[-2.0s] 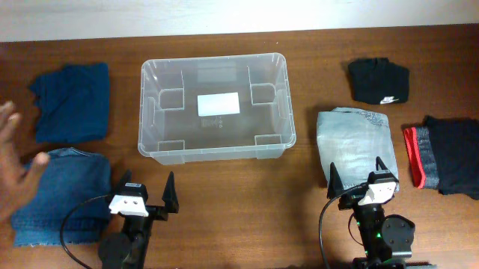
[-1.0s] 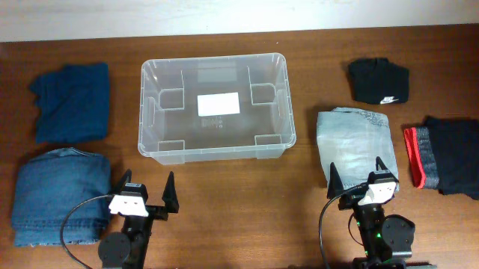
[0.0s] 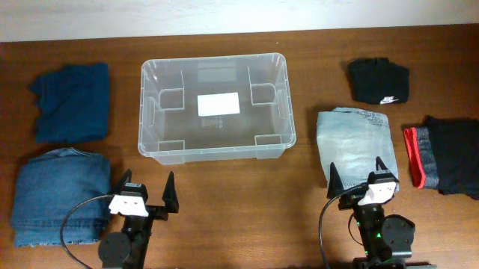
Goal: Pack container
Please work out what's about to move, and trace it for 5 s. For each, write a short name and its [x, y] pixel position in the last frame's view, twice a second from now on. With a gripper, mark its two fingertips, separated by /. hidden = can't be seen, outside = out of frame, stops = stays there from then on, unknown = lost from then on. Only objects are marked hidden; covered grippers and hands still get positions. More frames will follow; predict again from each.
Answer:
robot's left gripper: [131, 173]/[171, 175] [131, 173]/[171, 175] [131, 173]/[171, 175] [131, 173]/[171, 175] [121, 164]/[164, 168] [110, 174]/[159, 180] [34, 193]/[95, 183] [45, 177]/[104, 170] [50, 173]/[101, 170] [38, 176]/[83, 158] [45, 122]/[90, 110]

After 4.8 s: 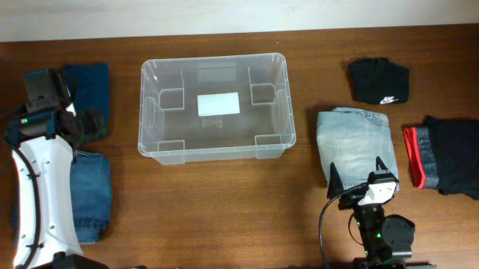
robot's left gripper: [53, 145]/[96, 129] [36, 95]/[83, 87] [49, 84]/[92, 81] [68, 101]/[105, 100] [79, 91]/[116, 94] [80, 103]/[115, 105] [73, 104]/[108, 106] [70, 104]/[105, 106] [70, 104]/[105, 106] [74, 106]/[104, 105] [90, 106]/[91, 106]

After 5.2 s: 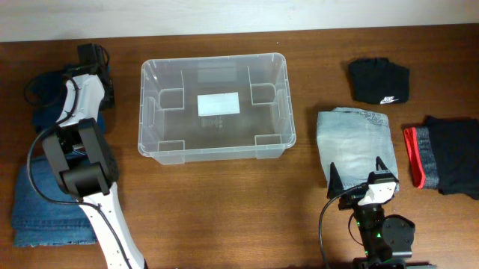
folded teal shirt: [70, 102] [74, 87] [80, 68] [107, 65] [162, 65] [197, 82] [203, 97] [215, 106] [230, 111] [237, 113] [237, 113]
robot's left gripper: [89, 106]/[91, 106] [87, 98]/[92, 98] [65, 68]/[71, 66] [96, 64]/[102, 61] [148, 65]/[155, 63] [178, 79]/[184, 77] [197, 94]/[203, 91] [209, 98]/[214, 96] [208, 106]/[243, 93] [216, 97]/[230, 94] [219, 118]/[219, 118]

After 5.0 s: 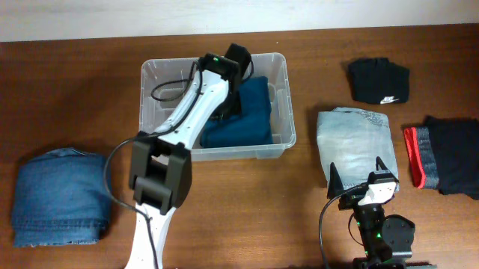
robot's left gripper: [219, 118]/[219, 118] [230, 117]/[230, 117] [235, 118]/[235, 118] [239, 117]/[239, 117] [242, 118]/[243, 118] [224, 103]/[238, 102] [157, 79]/[197, 74] [79, 80]/[125, 63] [14, 172]/[53, 130] [37, 237]/[50, 189] [68, 247]/[73, 205]

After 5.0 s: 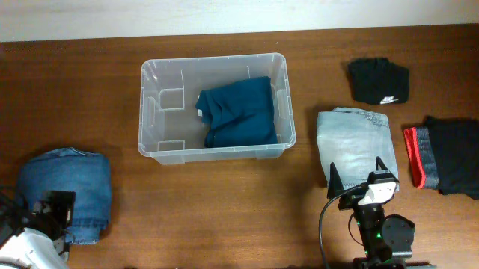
folded dark blue jeans: [61, 197] [61, 197] [61, 197] [55, 182] [58, 158] [61, 153] [61, 152] [61, 152] [61, 152] [61, 151] [61, 148]
robot's left gripper: [68, 247]/[73, 205] [77, 255]/[78, 215] [80, 243]/[81, 221] [73, 223]/[72, 204] [86, 188]/[90, 167] [88, 189]/[92, 167] [76, 204]/[79, 170] [69, 215]/[67, 181] [71, 210]/[68, 177] [64, 199]/[62, 168] [60, 190]/[57, 159]

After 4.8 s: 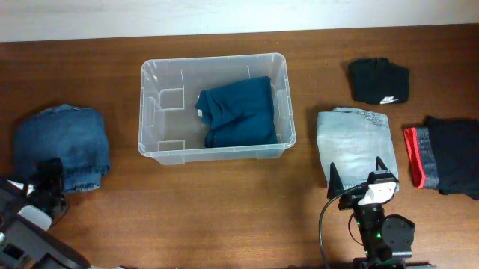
folded dark blue jeans: [61, 149] [61, 146] [62, 143] [63, 140] [70, 127] [69, 129] [69, 140] [69, 146] [69, 148] [65, 147] [59, 138]
robot's left gripper: [62, 193]/[59, 162] [60, 189]/[56, 159] [62, 186]/[60, 172] [63, 178]/[62, 172] [67, 160]/[67, 159] [57, 144]/[56, 143] [52, 137]/[51, 136] [52, 135]/[51, 134] [58, 142]/[57, 139] [56, 140]/[56, 140] [38, 122]/[37, 121]

